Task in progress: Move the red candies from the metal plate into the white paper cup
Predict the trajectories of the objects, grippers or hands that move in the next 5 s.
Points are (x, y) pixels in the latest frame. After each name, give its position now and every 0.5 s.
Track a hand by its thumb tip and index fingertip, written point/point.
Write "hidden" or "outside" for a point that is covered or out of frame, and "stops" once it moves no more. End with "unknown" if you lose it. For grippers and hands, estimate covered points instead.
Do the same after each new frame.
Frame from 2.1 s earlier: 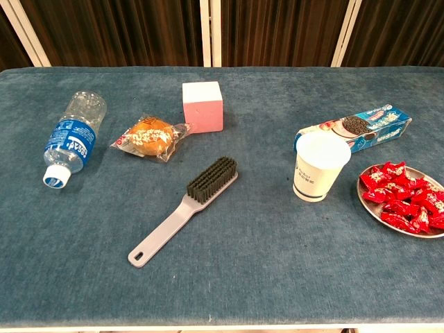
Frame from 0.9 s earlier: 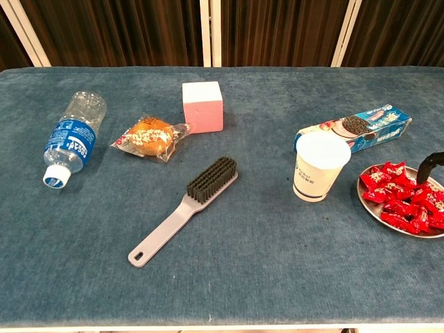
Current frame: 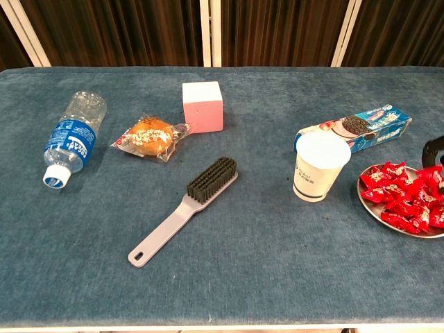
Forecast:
red wrapped candy: (432, 179) (346, 123) hidden hidden hidden hidden hidden hidden hidden hidden hidden
red wrapped candy: (410, 185) (410, 185) (410, 185) (410, 185) (410, 185) (409, 182) (408, 175) (389, 142) (330, 135) (323, 168) (323, 168)
five-fingered robot hand: (441, 191)/(428, 168) (354, 134)/(343, 110) (336, 155)/(313, 131) (418, 169)/(389, 131) (416, 191)/(394, 162) (408, 191)/(395, 172) (403, 182)/(399, 168) (388, 150)/(382, 136) (332, 144)/(323, 130) (380, 159)/(352, 120) (418, 174)/(401, 149)

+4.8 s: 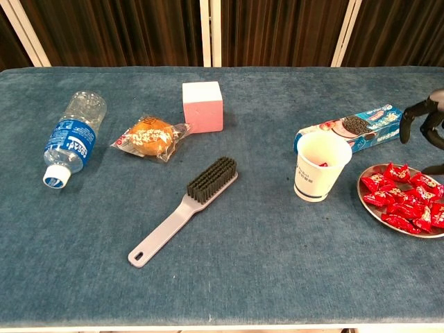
red wrapped candy: (397, 173) (397, 173) (396, 173) (395, 173) (393, 138) (340, 126) (318, 162) stops
red wrapped candy: (375, 182) (375, 182) (375, 182) (375, 183) (374, 182) (374, 182) (374, 182) (374, 182) (374, 181) (375, 174) (343, 153)
five-fingered robot hand: (423, 171)/(404, 142) (411, 180)/(397, 159) (403, 181)/(394, 164) (398, 181)/(391, 167) (397, 147)/(390, 133) (346, 133)/(339, 117) (341, 147)/(308, 110) (408, 173)/(389, 150) (390, 187)/(372, 167) (379, 179)/(370, 167) (348, 158)/(338, 146)

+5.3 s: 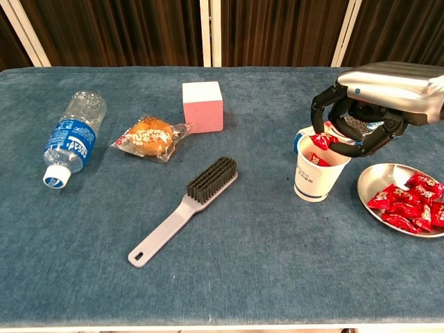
red wrapped candy: (323, 141) (332, 164) stops
red wrapped candy: (381, 200) (381, 200) (381, 200) (380, 200) (381, 172) (358, 141) (333, 142) (322, 156) stops
red wrapped candy: (398, 194) (398, 194) (398, 194) (398, 194) (398, 194) (398, 194) (398, 194) (398, 194) (398, 194) (398, 193) (405, 186)
five-fingered robot hand: (330, 146)/(319, 133) (373, 153)/(350, 127) (398, 197)/(381, 179) (388, 205)/(375, 189) (388, 179)/(380, 164) (363, 148)/(356, 133) (370, 147)/(355, 126) (410, 161)/(383, 131) (420, 193)/(393, 168) (412, 203)/(387, 181) (408, 198)/(391, 179)

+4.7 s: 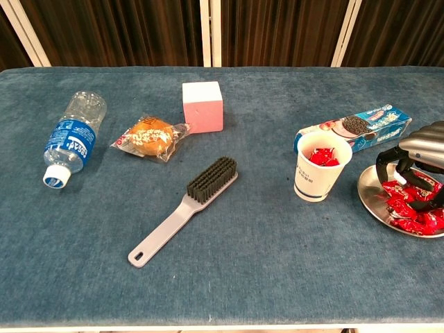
red wrapped candy: (398, 191) (410, 182) (383, 123) (337, 131) (322, 148) stops
red wrapped candy: (402, 208) (397, 208) (396, 207) (396, 207) (396, 207) (396, 207) (394, 205) (391, 202) (382, 160) (345, 136) (324, 147)
five-fingered robot hand: (409, 205)/(384, 184) (406, 193)/(395, 176) (381, 137)/(373, 119) (338, 142)/(328, 130) (350, 146)/(326, 126) (403, 190)/(378, 168) (412, 213)/(388, 191) (397, 213)/(381, 194) (385, 170)/(374, 151) (349, 146)/(339, 127) (333, 152)/(317, 129)

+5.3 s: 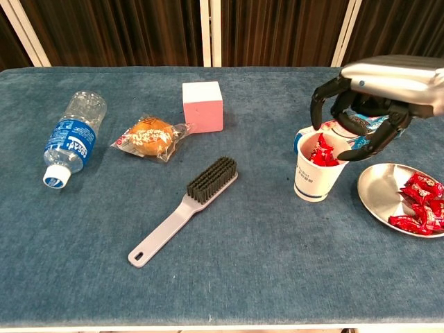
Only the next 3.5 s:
red wrapped candy: (416, 194) (416, 194) (416, 194) (416, 191) (415, 187) (372, 139) (319, 125) (312, 144)
five-fingered robot hand: (339, 157)/(316, 129) (425, 155)/(419, 126) (443, 189)/(424, 162) (430, 198)/(413, 176) (411, 198)/(404, 182) (370, 149)/(362, 132) (322, 133)/(309, 117) (320, 148)/(301, 135)

